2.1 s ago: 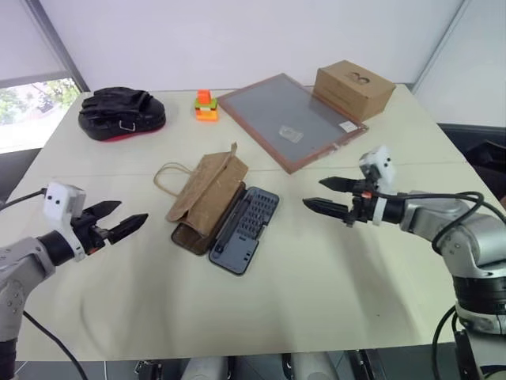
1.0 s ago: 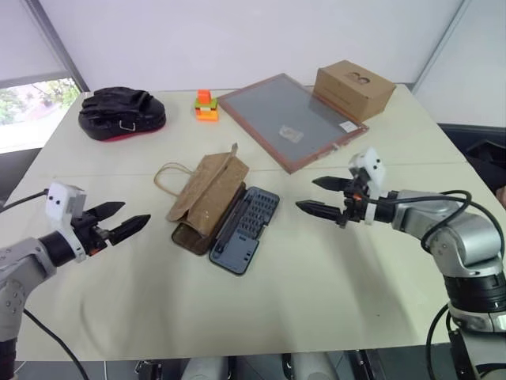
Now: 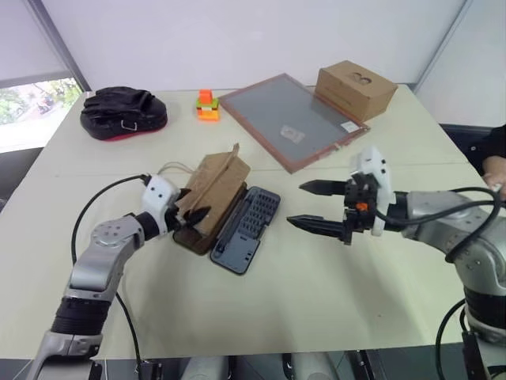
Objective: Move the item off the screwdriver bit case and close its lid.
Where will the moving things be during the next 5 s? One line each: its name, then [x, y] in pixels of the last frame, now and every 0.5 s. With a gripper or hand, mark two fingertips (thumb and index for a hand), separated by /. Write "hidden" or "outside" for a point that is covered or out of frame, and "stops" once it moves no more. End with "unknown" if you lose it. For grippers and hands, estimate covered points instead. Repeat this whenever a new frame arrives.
brown paper bag: [208, 192] [206, 182] [133, 182] [63, 209] [62, 210] [63, 211] [63, 211] [63, 211] [63, 211] [65, 209] [74, 203]
screwdriver bit case: [226, 223] [226, 223] [228, 223] [230, 222] [230, 222] [230, 222] [232, 222] [232, 223] [232, 232] [235, 242] [247, 242]
left gripper: [191, 189]/[211, 207] [192, 188]/[196, 185] [121, 185]/[124, 182] [58, 208]/[61, 205] [79, 173]/[95, 171] [173, 185]/[201, 203] [188, 202]/[207, 223] [199, 213]/[203, 215] [206, 207]/[209, 209] [228, 202]/[230, 201] [239, 205]/[240, 200]
right gripper: [299, 187]/[286, 218] [296, 189]/[281, 220] [286, 190]/[274, 221] [277, 190]/[266, 221] [283, 193]/[272, 224] [298, 194]/[293, 230] [288, 214]/[284, 254] [296, 222]/[292, 262] [301, 225]/[295, 262] [307, 233]/[300, 268] [309, 232]/[300, 267]

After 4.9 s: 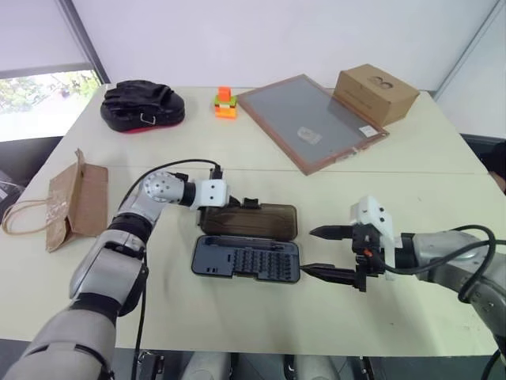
brown paper bag: [74, 203] [70, 206] [64, 210] [62, 211] [62, 211] [59, 218] [59, 218] [63, 218] [60, 217] stops
screwdriver bit case: [247, 242] [244, 242] [240, 242] [241, 241] [240, 241] [236, 243] [234, 244] [236, 241] [234, 240] [236, 239] [238, 237]
left gripper: [239, 203]/[240, 203] [227, 217]/[231, 226] [212, 231]/[219, 259] [207, 246]/[211, 265] [204, 262]/[206, 266] [207, 268]/[209, 271] [207, 270]/[209, 272] [210, 268]/[211, 271] [221, 230]/[223, 233] [204, 196]/[205, 199] [205, 207]/[206, 209]
right gripper: [309, 232]/[300, 267] [301, 216]/[290, 249] [291, 197]/[278, 228] [289, 188]/[275, 217] [289, 183]/[276, 211] [274, 202]/[263, 222] [268, 209]/[267, 211] [268, 203]/[268, 205] [269, 201]/[269, 203] [268, 195]/[268, 205] [267, 188]/[266, 209]
human hand on the left: outside outside [478, 127]/[468, 132] outside outside outside outside [484, 113]/[459, 120] [480, 123]/[457, 133] [474, 114]/[454, 123] [461, 106]/[444, 114]

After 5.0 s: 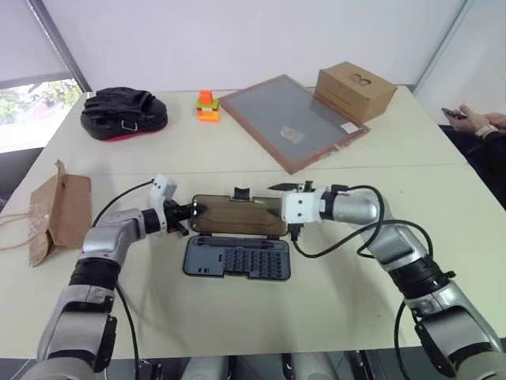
screwdriver bit case: [238, 237] [238, 245] [238, 253] [236, 256] [235, 256] [235, 256] [234, 256] [234, 257] [230, 260] stops
left gripper: [205, 207]/[206, 209] [208, 238]/[210, 240] [212, 269]/[213, 272] [219, 219]/[220, 222] [250, 196]/[251, 199] [247, 223]/[247, 226] [247, 229]/[247, 231] [249, 234]/[247, 237] [244, 236]/[243, 238] [240, 238]/[238, 240] [247, 235]/[245, 237]
right gripper: [267, 188]/[266, 209] [280, 174]/[273, 197] [292, 160]/[279, 185] [276, 200]/[265, 233] [241, 246]/[240, 249] [221, 278]/[221, 281] [223, 275]/[222, 278] [221, 274]/[221, 277] [220, 280]/[220, 283] stops
human hand on the left: [461, 106]/[444, 114] [460, 108]/[443, 118] [459, 109]/[441, 121] [465, 114]/[436, 118] outside [448, 130]/[456, 142] outside outside outside [449, 151]/[455, 159] [449, 152]/[455, 162]

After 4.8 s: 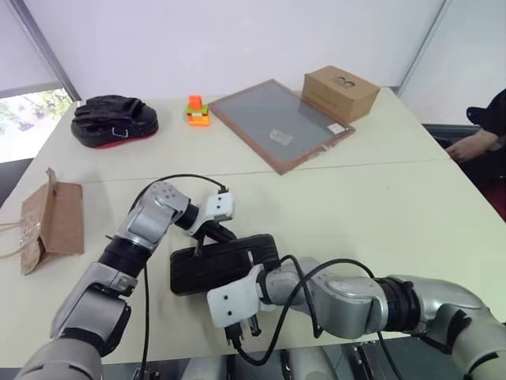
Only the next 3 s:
brown paper bag: [50, 222] [65, 216] [66, 216] [59, 219] [53, 222] [50, 224] [50, 225]
screwdriver bit case: [225, 264] [233, 254] [233, 251] [229, 253] [227, 255] stops
left gripper: [238, 238]/[236, 241] [260, 230]/[258, 232] [261, 224]/[260, 227] [249, 221]/[248, 223] [242, 223]/[241, 225] [239, 228]/[238, 230] [232, 229]/[230, 231]
right gripper: [217, 288]/[218, 291] [222, 273]/[222, 277] [224, 263]/[224, 266] [223, 256]/[223, 259] [220, 264]/[220, 267] [216, 273]/[216, 276] [214, 275]/[214, 279]
human hand on the left: [446, 150]/[453, 159] [454, 155]/[459, 166] [454, 155]/[460, 167] [448, 150]/[457, 165] [448, 152]/[459, 168] outside outside

